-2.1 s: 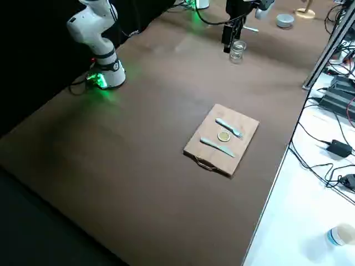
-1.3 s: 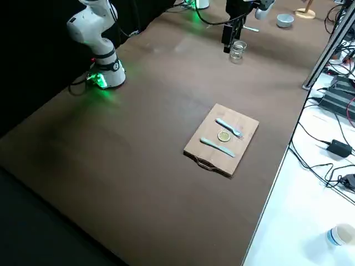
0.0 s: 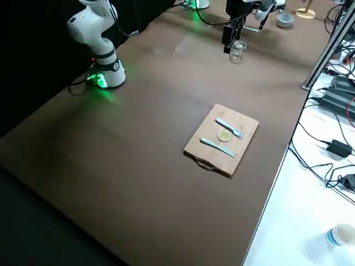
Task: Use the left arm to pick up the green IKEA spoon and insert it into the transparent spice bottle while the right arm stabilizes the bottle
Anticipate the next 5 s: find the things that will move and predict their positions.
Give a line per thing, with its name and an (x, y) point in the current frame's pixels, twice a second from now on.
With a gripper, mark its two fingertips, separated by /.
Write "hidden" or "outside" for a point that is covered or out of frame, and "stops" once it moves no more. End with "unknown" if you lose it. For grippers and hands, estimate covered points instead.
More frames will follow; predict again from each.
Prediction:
left gripper: (227, 52)/(237, 39) (227, 52)/(237, 40) (227, 53)/(237, 40) (227, 53)/(237, 40) (227, 53)/(237, 40) (228, 53)/(238, 40) (231, 54)/(240, 42) (233, 56)/(242, 43) (236, 58)/(243, 45) (239, 58)/(239, 46) (242, 58)/(235, 46)
right gripper: (260, 29)/(262, 16) (258, 30)/(259, 22) (255, 31)/(257, 27) (261, 26)/(263, 23) (269, 19)/(270, 17) (275, 14)/(276, 12) outside outside outside outside outside

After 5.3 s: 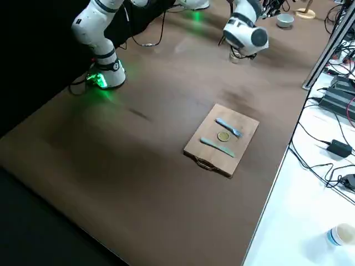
pale green plastic spoon: hidden hidden hidden (247, 28) (244, 32) (242, 34) hidden hidden hidden hidden hidden
right gripper: (259, 14)/(258, 12) (256, 16)/(255, 14) (253, 19)/(252, 16) (250, 21)/(249, 19) (248, 26)/(246, 23) (246, 30)/(244, 27) (245, 34)/(243, 31) (245, 37)/(243, 34) (246, 39)/(243, 35) (249, 42)/(241, 32) outside

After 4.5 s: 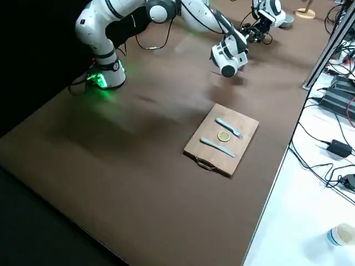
left gripper: (243, 54)/(231, 50) (246, 55)/(231, 51) (248, 57)/(230, 51) (251, 58)/(231, 51) (257, 55)/(237, 49) (256, 52)/(244, 47) (254, 49)/(250, 44) (252, 46)/(256, 41) (244, 43)/(250, 36) (232, 42)/(240, 32) (216, 43)/(227, 30)

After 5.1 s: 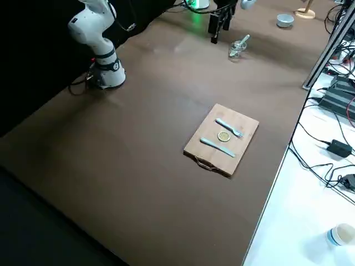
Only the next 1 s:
left gripper: (214, 43)/(226, 29) (203, 46)/(217, 32) (193, 48)/(209, 36)

